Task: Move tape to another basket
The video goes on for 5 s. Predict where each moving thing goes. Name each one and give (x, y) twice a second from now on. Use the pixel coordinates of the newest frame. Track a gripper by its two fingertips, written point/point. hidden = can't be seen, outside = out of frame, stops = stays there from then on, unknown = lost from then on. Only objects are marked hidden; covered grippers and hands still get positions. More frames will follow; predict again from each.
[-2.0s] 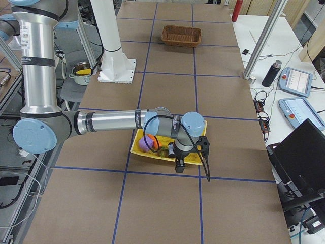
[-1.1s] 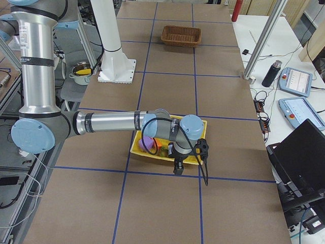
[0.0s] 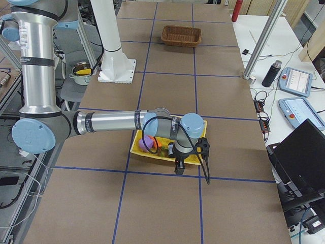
yellow tape roll: hidden hidden hidden hidden (180, 137) (180, 137) (180, 137) (181, 137) (183, 132) (185, 127) (189, 117)
robot's right gripper: (176, 153)/(177, 171) (177, 153)/(179, 171) (188, 146)/(192, 164) (189, 140)/(197, 155) (184, 129)/(193, 142) (183, 129)/(192, 142) (182, 133)/(190, 145) (179, 134)/(187, 146) (180, 137)/(185, 145) (187, 137)/(189, 140) (193, 120)/(195, 123)

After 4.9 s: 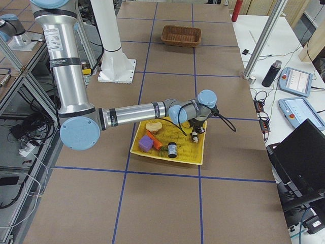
yellow tape roll: (187, 123) (195, 98) (193, 80) (189, 63) (184, 51) (178, 42) (172, 35) (168, 31) (164, 28) stops
robot's left gripper: outside outside outside outside (205, 2)/(205, 2) (203, 13)/(206, 6) (193, 19)/(198, 10) (180, 25)/(186, 15) (174, 22)/(180, 12) (170, 25)/(176, 14) (165, 27)/(172, 17)
robot's right gripper: (192, 125)/(194, 128) (199, 97)/(200, 101) (198, 81)/(199, 84) (190, 68)/(191, 71) (184, 58)/(184, 61) (178, 48)/(178, 51) (172, 43)/(172, 46) (168, 36)/(168, 40) (165, 35)/(165, 38) stops

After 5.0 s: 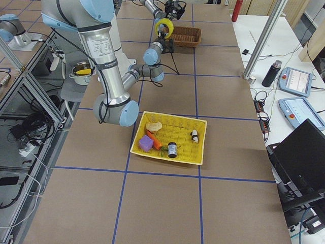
yellow tape roll: (164, 28) (164, 29) (164, 29) (163, 29) (163, 29) (167, 28) (171, 28) (176, 26) (188, 17) (200, 8) (201, 6)
robot's left gripper: (165, 27)/(172, 17) (165, 27)/(171, 17) (164, 28)/(171, 18) (165, 27)/(169, 21) (165, 27)/(167, 24) (165, 27)/(167, 24) (166, 27)/(168, 24) (181, 24)/(182, 21) (203, 15)/(203, 14) (209, 4)/(209, 4) (205, 4)/(205, 4)
robot's right gripper: (165, 35)/(165, 38) (165, 36)/(165, 39) (165, 35)/(165, 38) (165, 35)/(165, 38) (165, 32)/(165, 39) (166, 30)/(167, 43) (180, 44)/(181, 58) (195, 58)/(196, 73) (206, 68)/(209, 84) (218, 87)/(222, 103) (216, 107)/(223, 122)

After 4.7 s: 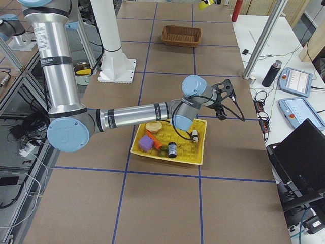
yellow tape roll: (206, 4) (197, 8) (188, 13) (181, 25) (180, 31) (179, 37) stops
robot's left gripper: (207, 3)/(207, 3) (201, 6)/(201, 7) (189, 15)/(189, 17) (182, 28)/(182, 30) (182, 33)/(182, 34) (183, 33)/(184, 37) (187, 26)/(187, 32) (192, 10)/(191, 16) outside/(188, 2) outside outside
robot's right gripper: (219, 99)/(225, 115) (209, 106)/(216, 121) (195, 111)/(202, 126) (184, 121)/(188, 136) (178, 132)/(183, 148) (178, 139)/(184, 155) (178, 141)/(184, 158) (177, 144)/(183, 161) (177, 150)/(182, 168) (181, 156)/(186, 174) (183, 166)/(187, 184)

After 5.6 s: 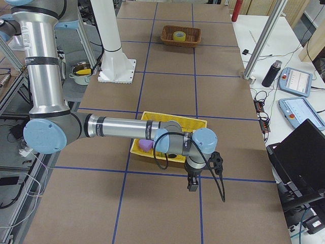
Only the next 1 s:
robot's right gripper: (189, 163)/(192, 182) (190, 156)/(193, 175) (190, 156)/(193, 174)

